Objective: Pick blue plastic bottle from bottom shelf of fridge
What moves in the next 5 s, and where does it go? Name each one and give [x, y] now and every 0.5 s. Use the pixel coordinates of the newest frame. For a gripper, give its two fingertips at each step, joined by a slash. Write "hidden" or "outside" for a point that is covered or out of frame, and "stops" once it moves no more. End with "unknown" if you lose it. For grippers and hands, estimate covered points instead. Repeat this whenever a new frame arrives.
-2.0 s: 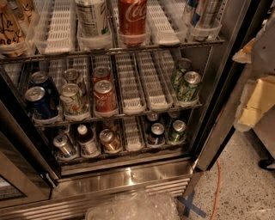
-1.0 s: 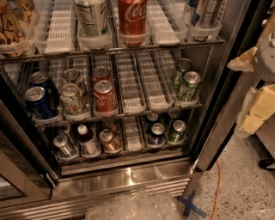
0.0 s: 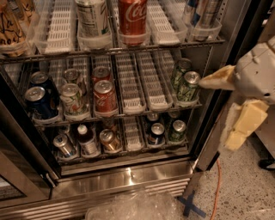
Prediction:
robot gripper: [199, 83]/[224, 153] [174, 97]/[213, 177] [159, 101]/[205, 187] [151, 104]/[189, 184] [146, 108]/[175, 187] [141, 113]/[163, 192] [133, 119]/[153, 197] [95, 119]/[119, 203] [89, 118]/[111, 205] [87, 126]/[101, 212] [83, 137]/[88, 216]

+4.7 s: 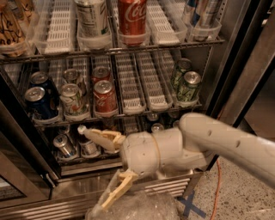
robot gripper: [83, 132]/[92, 216] [82, 140]/[86, 215] [79, 147]/[78, 218] [72, 153]/[69, 218] [61, 159]/[58, 218] [62, 163]/[55, 218] [64, 168]/[50, 218] [66, 170]/[46, 218] [75, 166]/[48, 218] [87, 162]/[50, 218] [93, 160]/[55, 214]

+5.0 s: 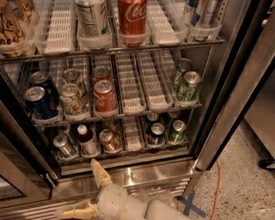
robot gripper: [93, 160]/[55, 214] [96, 157]/[57, 204] [98, 156]/[59, 200] [101, 156]/[61, 198] [105, 157]/[61, 195] [107, 158]/[58, 194] [103, 162]/[53, 198] [103, 165]/[50, 200] [104, 163]/[51, 196] [102, 162]/[49, 192] [100, 161]/[47, 189]

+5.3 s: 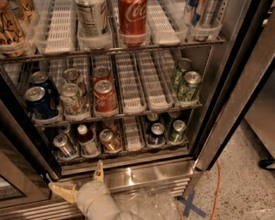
robot gripper: [100, 160]/[49, 184] [102, 159]/[52, 178] [105, 157]/[57, 172] [109, 155]/[61, 166] [113, 153]/[66, 159] [112, 150]/[66, 154] [110, 147]/[66, 148] [106, 144]/[69, 145] [102, 141]/[72, 142] [101, 140]/[74, 141] [99, 139]/[75, 140]

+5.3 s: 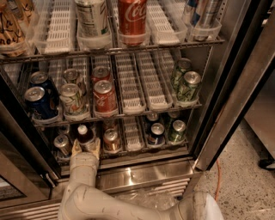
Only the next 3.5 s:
plastic bottle with white cap: [88, 141] [88, 141] [88, 140] [88, 139] [89, 137] [92, 136] [98, 149] [97, 151]
robot gripper: [98, 138]/[76, 140] [98, 138]/[77, 139] [98, 138]/[77, 139] [98, 136]/[77, 138] [99, 134]/[77, 136] [103, 134]/[80, 136] [110, 146]/[85, 149] [108, 148]/[84, 150]

